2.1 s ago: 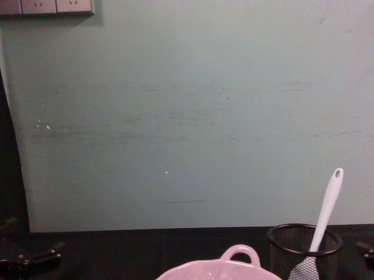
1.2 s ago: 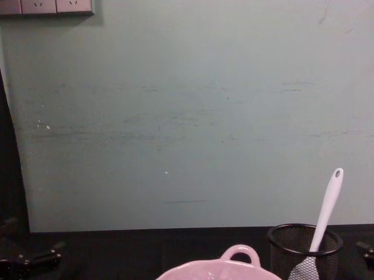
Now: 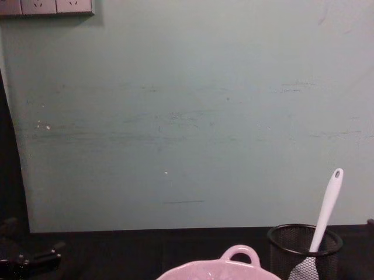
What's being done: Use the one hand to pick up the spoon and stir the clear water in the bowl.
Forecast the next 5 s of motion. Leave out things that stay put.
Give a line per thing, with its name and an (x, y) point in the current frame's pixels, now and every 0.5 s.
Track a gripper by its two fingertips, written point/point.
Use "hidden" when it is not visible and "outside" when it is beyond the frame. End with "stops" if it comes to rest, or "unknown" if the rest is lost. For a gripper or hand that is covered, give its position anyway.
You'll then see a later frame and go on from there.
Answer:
white spatula spoon: (316, 240) (316, 240) (316, 240) (316, 240) (316, 240) (314, 227) (307, 190) (301, 152) (300, 149) (299, 149) (216, 189)
robot's right gripper: (372, 227)/outside (333, 193)/(371, 206) (321, 177)/(349, 207) (316, 173)/(344, 195) (322, 175)/(340, 189) (332, 178)/(338, 182) (325, 135)/(330, 136) (301, 82)/(306, 82) (301, 81)/(306, 81) (302, 81)/(306, 81) (217, 106)/(222, 106)

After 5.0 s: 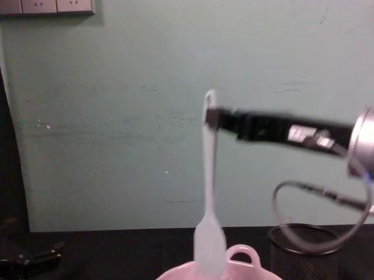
white spatula spoon: (210, 191) (197, 237) (207, 239) (239, 239) (243, 237) (238, 235) (234, 233) (236, 242) (195, 253) (196, 247) (261, 244)
robot's right gripper: (213, 112)/(218, 112) (182, 182)/(187, 180) (196, 173)/(201, 172) (246, 169)/(251, 168) (212, 175)/(217, 174) (181, 173)/(186, 172) (224, 167)/(229, 166) (236, 170)/(241, 169) (176, 176)/(182, 175) (191, 178)/(197, 177) (258, 172)/(263, 171)

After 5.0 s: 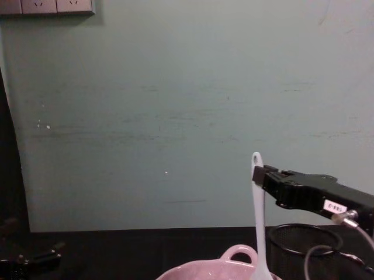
white spatula spoon: (261, 244) (220, 264) (181, 253) (236, 234) (227, 248) (190, 251) (205, 236) (227, 235) (219, 247) (179, 254) (206, 236)
robot's right gripper: (258, 172)/(263, 171) (211, 184)/(217, 183) (173, 177)/(178, 176) (231, 164)/(237, 163) (237, 167)/(242, 166) (171, 178)/(176, 177) (191, 163)/(196, 162) (248, 155)/(253, 154) (211, 175)/(217, 174) (164, 176)/(170, 176) (207, 165)/(212, 164)

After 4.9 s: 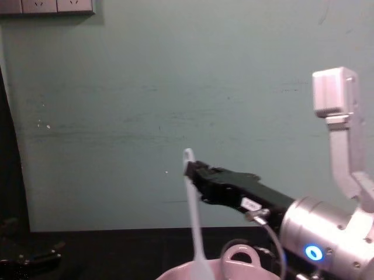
white spatula spoon: (196, 236) (243, 234) (220, 235) (197, 237) (198, 246) (216, 261) (237, 210) (258, 159) (281, 150) (300, 177) (311, 205)
robot's right gripper: (192, 167)/(197, 166) (237, 165)/(242, 164) (180, 176)/(186, 175) (158, 168)/(163, 168) (232, 160)/(237, 159) (196, 182)/(202, 181) (172, 159)/(178, 158) (243, 77)/(249, 77) (286, 78)/(291, 78) (306, 104)/(311, 104) (324, 137)/(328, 139)

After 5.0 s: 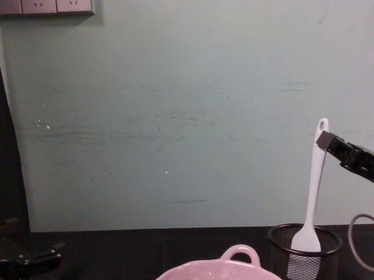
white spatula spoon: (311, 205) (311, 221) (306, 232) (312, 236) (317, 239) (323, 241) stops
robot's right gripper: (324, 137)/(328, 139) (327, 155)/(331, 156) (321, 166)/(325, 168) (327, 175)/(331, 177) (333, 176)/(341, 180) (335, 182)/(360, 193) (352, 208)/outside outside outside outside (349, 244)/outside

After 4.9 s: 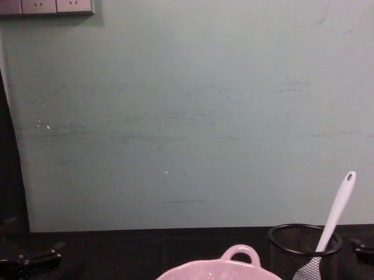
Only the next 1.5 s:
robot's right gripper: (356, 243)/outside (346, 249)/outside (347, 248)/outside unknown

